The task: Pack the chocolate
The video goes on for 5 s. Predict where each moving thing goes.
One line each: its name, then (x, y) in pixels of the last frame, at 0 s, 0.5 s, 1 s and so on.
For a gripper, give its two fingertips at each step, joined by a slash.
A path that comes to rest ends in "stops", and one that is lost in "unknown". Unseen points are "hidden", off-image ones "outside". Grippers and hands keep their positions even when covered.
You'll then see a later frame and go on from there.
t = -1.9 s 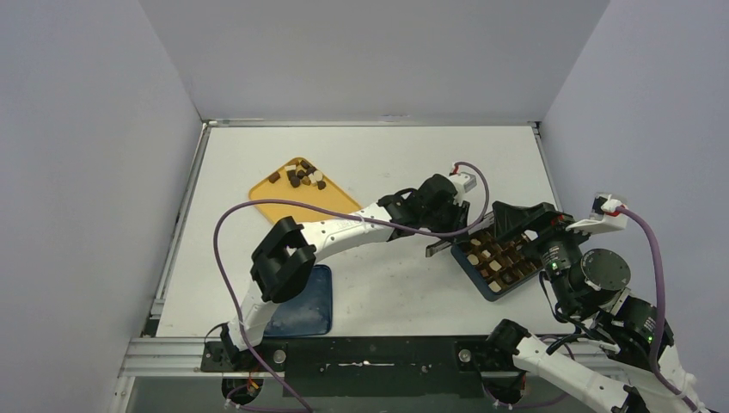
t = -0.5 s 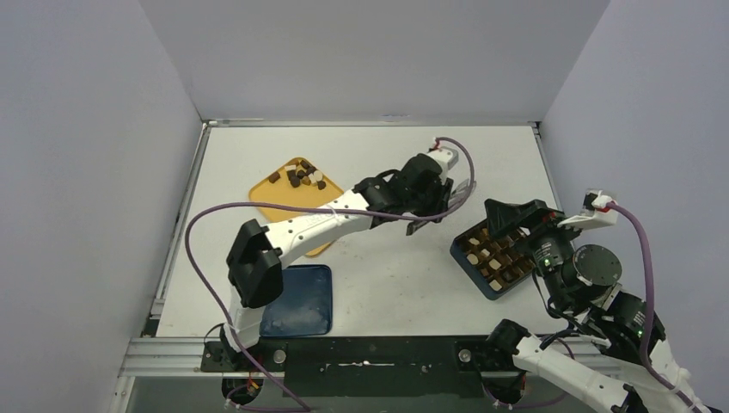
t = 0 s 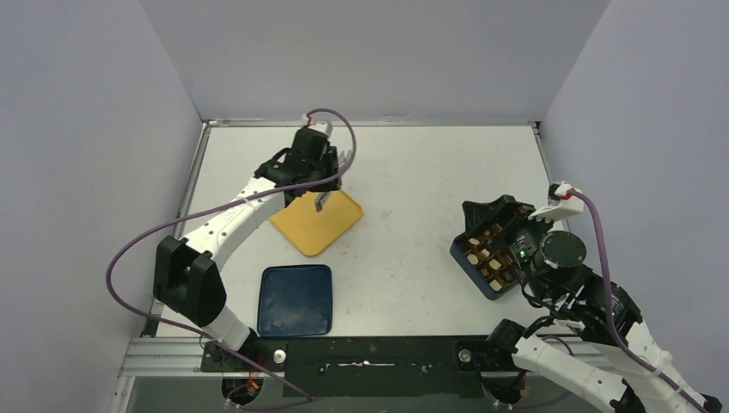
metal tongs: (333, 180) (279, 181) (268, 187) (270, 190) (272, 191) (274, 191) (279, 190) (292, 187) (337, 195) (403, 220) (440, 235)
brown square chocolate: hidden hidden hidden hidden hidden hidden hidden (301, 163) (359, 168) (436, 197) hidden
robot's left gripper: (332, 183)/(340, 182) (271, 186)/(279, 184) (265, 193)/(273, 191) (268, 194)/(276, 191) (271, 195)/(280, 192) (273, 193)/(282, 191) (277, 193)/(283, 192) (289, 189)/(294, 188) (330, 195)/(335, 195) (410, 219)/(415, 220) (446, 243)/(451, 246)
robot's right gripper: (465, 201)/(499, 208) (449, 202)/(483, 207) (439, 196)/(473, 199) (432, 191)/(467, 193) (428, 190)/(463, 190) (427, 189)/(463, 189) (421, 189)/(456, 189) (423, 191)/(458, 191) (433, 188)/(468, 190) (464, 180)/(500, 186) (497, 183)/(532, 194)

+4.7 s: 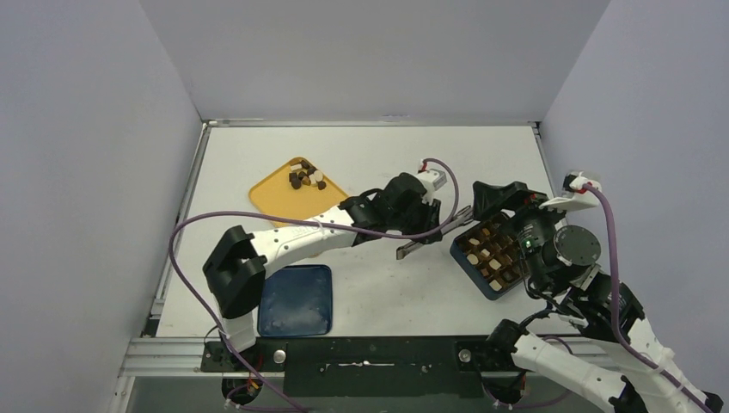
metal tongs: (435, 233) (444, 237) (453, 242) (454, 241) (447, 230) (365, 190) (306, 177) (294, 184) (293, 193) (293, 196) (299, 187)
brown square chocolate: (473, 212) hidden hidden hidden (484, 232) (484, 232) (484, 232) hidden hidden hidden hidden
dark chocolate piece: (295, 183) (295, 183) (295, 183) (295, 183) (295, 183) hidden hidden hidden hidden hidden (310, 157)
robot's left gripper: (435, 234)/(439, 236) (455, 244)/(460, 247) (461, 248)/(465, 251) (458, 249)/(465, 253) (451, 236)/(458, 241) (362, 185)/(371, 186) (295, 180)/(304, 179) (286, 194)/(295, 192) (284, 198)/(295, 196) (288, 201)/(295, 199) (290, 192)/(297, 191)
robot's right gripper: (476, 181)/(512, 189) (504, 183)/(539, 195) (506, 183)/(541, 196) (506, 183)/(541, 196) (500, 182)/(536, 194) (466, 185)/(503, 191) (446, 185)/(484, 189) (434, 185)/(472, 187) (431, 182)/(468, 184) (427, 181)/(464, 182) (420, 182)/(458, 182)

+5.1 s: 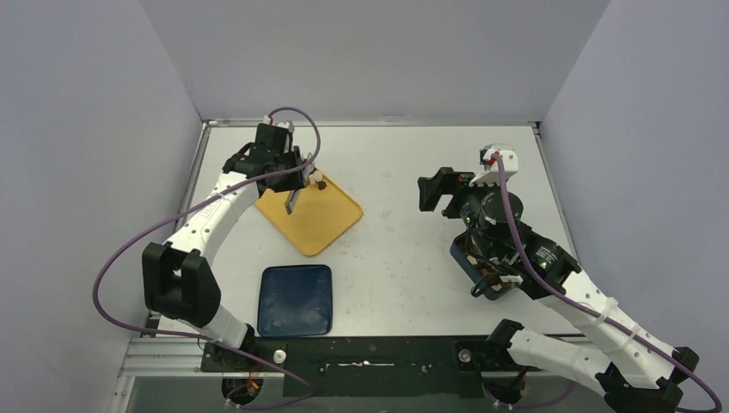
metal tongs: (301, 185) (358, 207) (416, 228) (454, 243) (460, 246) (465, 249) (468, 250) (450, 229) (381, 197) (307, 179) (292, 183)
dark chocolate piece: (310, 157) hidden hidden hidden hidden hidden hidden (498, 236) hidden hidden hidden
robot's left gripper: (298, 186)/(304, 185) (366, 194)/(373, 195) (432, 219)/(437, 220) (465, 252)/(470, 254) (471, 259)/(476, 262) (472, 260)/(478, 264) (471, 256)/(479, 262) (457, 239)/(465, 244) (364, 185)/(374, 185) (295, 182)/(304, 180) (289, 190)/(298, 187)
robot's right gripper: (422, 178)/(459, 178) (433, 167)/(471, 169) (444, 159)/(482, 162) (450, 161)/(488, 164) (453, 161)/(492, 165) (458, 162)/(496, 166) (460, 162)/(497, 167) (461, 162)/(498, 168) (455, 165)/(492, 170) (427, 176)/(465, 177) (423, 179)/(460, 179)

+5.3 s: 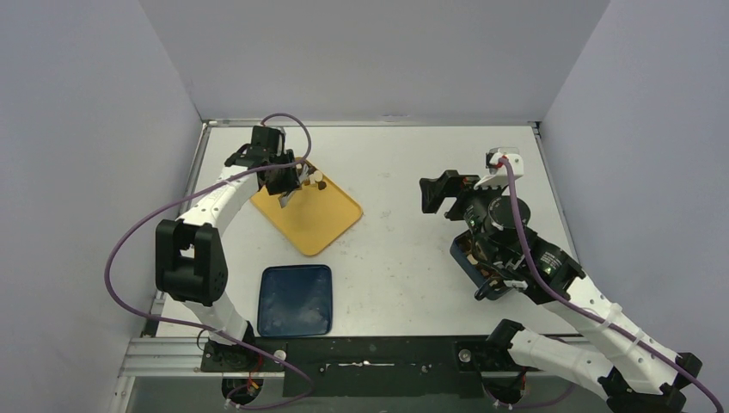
metal tongs: (295, 186) (296, 189) (298, 191) (330, 201) (386, 218) (441, 234) (469, 251) (481, 267) (482, 268) (483, 269) (481, 258)
caramel chocolate piece: (306, 181) (306, 181) (306, 177) (345, 184) (412, 200) (478, 216) (507, 234) hidden hidden hidden (516, 259)
robot's left gripper: (291, 190)/(299, 188) (291, 194)/(298, 192) (294, 198)/(300, 196) (306, 189)/(311, 188) (380, 201)/(384, 202) (442, 237)/(445, 238) (472, 251)/(476, 253) (488, 267)/(492, 269) (486, 268)/(491, 272) (487, 269)/(492, 274) (483, 261)/(489, 265)
robot's right gripper: (424, 179)/(461, 179) (429, 178)/(465, 178) (429, 179)/(466, 180) (435, 179)/(471, 180) (449, 173)/(487, 176) (464, 172)/(502, 177) (469, 172)/(507, 178) (476, 174)/(515, 181) (480, 175)/(519, 182) stops

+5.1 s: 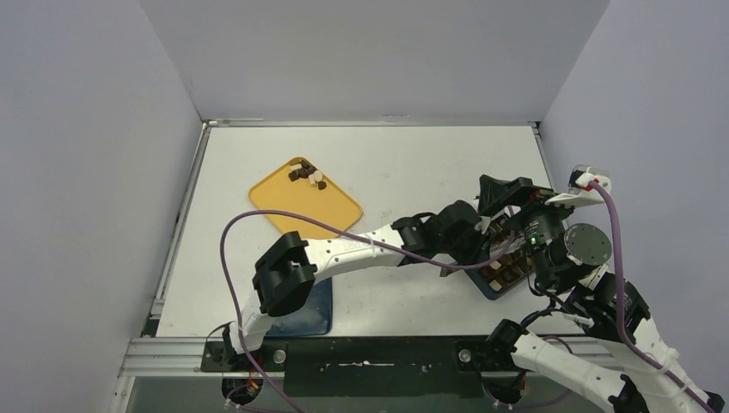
metal tongs: (481, 256) (413, 211) (343, 196) (303, 189) (298, 185) (302, 182) (307, 180) (309, 188) (309, 190) (311, 192) (309, 183)
robot's left gripper: (481, 255)/(487, 260) (411, 214)/(417, 216) (335, 190)/(342, 190) (289, 187)/(297, 186) (295, 185)/(303, 183) (308, 183)/(316, 181) (309, 184)/(316, 181) (308, 192)/(315, 190) (307, 195)/(315, 192) (309, 199)/(314, 197) (313, 192)/(318, 191)
robot's right gripper: (483, 175)/(522, 182) (466, 182)/(506, 190) (452, 197)/(489, 205) (443, 200)/(481, 203) (444, 192)/(483, 198) (445, 196)/(484, 203) (442, 188)/(482, 195) (443, 187)/(483, 194) (440, 185)/(480, 192) (440, 184)/(480, 191) (443, 171)/(484, 180)

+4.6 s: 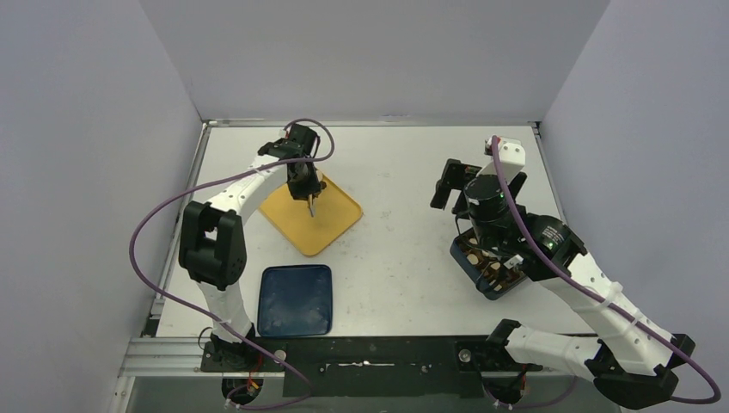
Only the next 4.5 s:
metal tongs: (311, 193) (309, 180) (382, 199) (441, 222) (468, 247) (475, 254) (479, 254) (482, 251) stops
robot's left gripper: (310, 198)/(315, 196) (316, 191)/(321, 189) (381, 190)/(385, 189) (447, 230)/(451, 230) (477, 250)/(481, 250) (480, 260)/(484, 260) (483, 259)/(489, 260) (484, 255)/(491, 256) (482, 247)/(488, 248) (483, 255)/(488, 256)
robot's right gripper: (440, 183)/(480, 190) (444, 169)/(485, 179) (451, 166)/(492, 179) (468, 168)/(507, 185) (479, 170)/(517, 189) (484, 170)/(521, 191) (487, 168)/(524, 189) (491, 166)/(526, 188) stops

